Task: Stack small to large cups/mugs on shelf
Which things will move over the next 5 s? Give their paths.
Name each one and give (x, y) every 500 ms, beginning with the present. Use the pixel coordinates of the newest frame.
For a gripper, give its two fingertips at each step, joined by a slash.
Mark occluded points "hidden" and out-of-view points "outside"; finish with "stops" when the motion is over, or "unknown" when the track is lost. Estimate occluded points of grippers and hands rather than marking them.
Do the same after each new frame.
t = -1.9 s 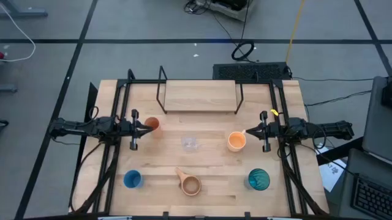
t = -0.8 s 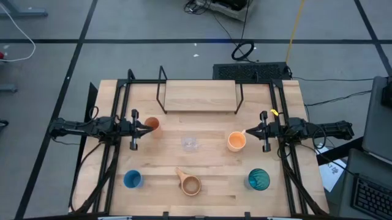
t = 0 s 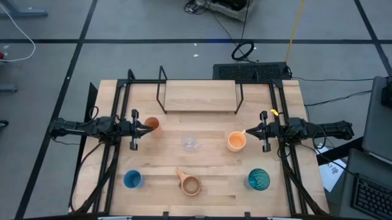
robot's left gripper: (154, 129)/(154, 130) (154, 129)/(154, 130) (154, 129)/(154, 130) (154, 129)/(154, 130) (154, 128)/(153, 130) (153, 132)/(153, 133) (149, 129)/(149, 129) (139, 118)/(139, 118) (138, 110)/(138, 111) (147, 114)/(147, 115) (151, 116)/(151, 116)
robot's right gripper: (245, 132)/(245, 132) (245, 132)/(245, 132) (245, 132)/(245, 132) (245, 132)/(245, 132) (245, 132)/(245, 132) (245, 132)/(245, 132) (245, 132)/(245, 132) (245, 132)/(245, 132) (245, 132)/(245, 132) (245, 131)/(245, 131) (248, 124)/(248, 124)

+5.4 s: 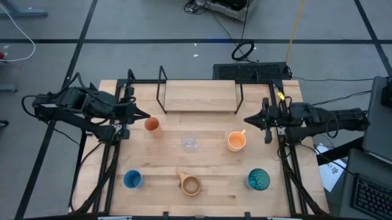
robot's left gripper: (151, 116)/(151, 116) (156, 118)/(156, 119) (161, 121)/(161, 124) (162, 128)/(161, 139) (155, 127)/(155, 139) (155, 138)/(153, 149) (153, 128)/(151, 138) (152, 128)/(151, 139) (152, 125)/(151, 135) (152, 128)/(151, 133) (151, 132)/(151, 132)
robot's right gripper: (244, 119)/(244, 119) (242, 113)/(242, 113) (237, 119)/(237, 119) (232, 128)/(232, 128) (228, 132)/(228, 132) (227, 133)/(227, 133) stops

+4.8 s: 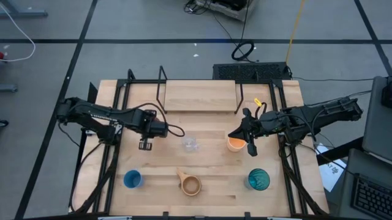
pink plastic cup: hidden (155, 126) (161, 122) (165, 123) (166, 124) (166, 123) (166, 122) (168, 122) (170, 123) (171, 125) (178, 129)
robot's left gripper: (152, 131)/(152, 132) (152, 131)/(152, 131) (152, 128)/(152, 128) (153, 129)/(153, 129) (152, 127)/(152, 127) (153, 127)/(153, 127) (154, 127)/(154, 127) (157, 123)/(157, 123) (161, 129)/(161, 130) (161, 132)/(161, 132) (168, 136)/(168, 136)
robot's right gripper: (228, 136)/(228, 136) (228, 135)/(228, 135) (221, 133)/(221, 133) (220, 132)/(220, 132) (219, 131)/(219, 131) (219, 131)/(219, 131) (219, 131)/(219, 131) (220, 129)/(220, 129) (220, 126)/(220, 126) (220, 127)/(220, 127) (209, 130)/(211, 121)

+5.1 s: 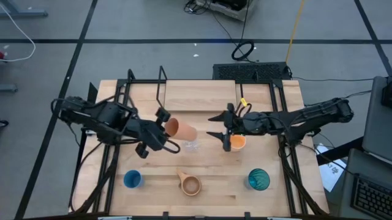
pink plastic cup: (180, 130) (183, 133) (185, 133) (188, 133) (189, 133) (191, 127) (198, 112) (206, 108) (208, 110) stops
robot's left gripper: (170, 136)/(169, 136) (172, 137)/(172, 137) (175, 139)/(175, 139) (177, 137)/(176, 137) (179, 132)/(177, 136) (182, 125)/(180, 133) (182, 117)/(181, 126) (188, 114)/(189, 122) (198, 118)/(198, 126) (201, 113)/(201, 131) (203, 111)/(203, 129)
robot's right gripper: (206, 132)/(208, 120) (193, 143)/(194, 124) (191, 146)/(191, 127) (191, 144)/(191, 128) (191, 143)/(191, 128) (192, 136)/(193, 122) (197, 121)/(202, 108) (203, 117)/(207, 104) (203, 121)/(206, 107) stops

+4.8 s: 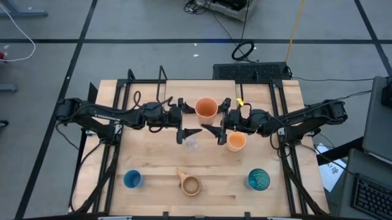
robot's right gripper: (202, 123)/(204, 109) (202, 123)/(204, 109) (202, 123)/(204, 109) (202, 123)/(204, 109) (202, 123)/(204, 109) (202, 123)/(204, 109) (202, 123)/(204, 109) (202, 123)/(204, 109) (202, 123)/(204, 109) (202, 123)/(204, 109) (213, 122)/(217, 104)

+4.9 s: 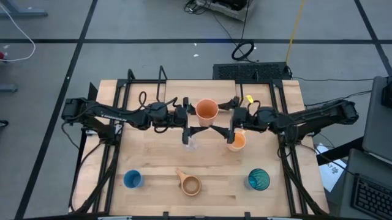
pink plastic cup: (206, 113) (207, 115) (207, 117) (208, 118) (207, 117) (206, 116) (209, 113) (219, 103) (224, 84) (225, 78) (223, 78)
robot's left gripper: (208, 115)/(208, 128) (207, 117)/(207, 130) (207, 117)/(207, 130) (206, 118)/(206, 130) (206, 118)/(206, 130) (206, 118)/(206, 130) (205, 112)/(207, 128) (200, 112)/(204, 125) (201, 131)/(202, 141) (199, 138)/(199, 145) (199, 139)/(199, 146)
robot's right gripper: (210, 123)/(213, 105) (222, 124)/(225, 105) (218, 124)/(220, 104) (212, 134)/(211, 115) (210, 126)/(211, 117) (210, 123)/(210, 122) (212, 120)/(212, 120) (219, 106)/(219, 106) (221, 85)/(221, 85) (223, 78)/(223, 78) (218, 78)/(218, 78)

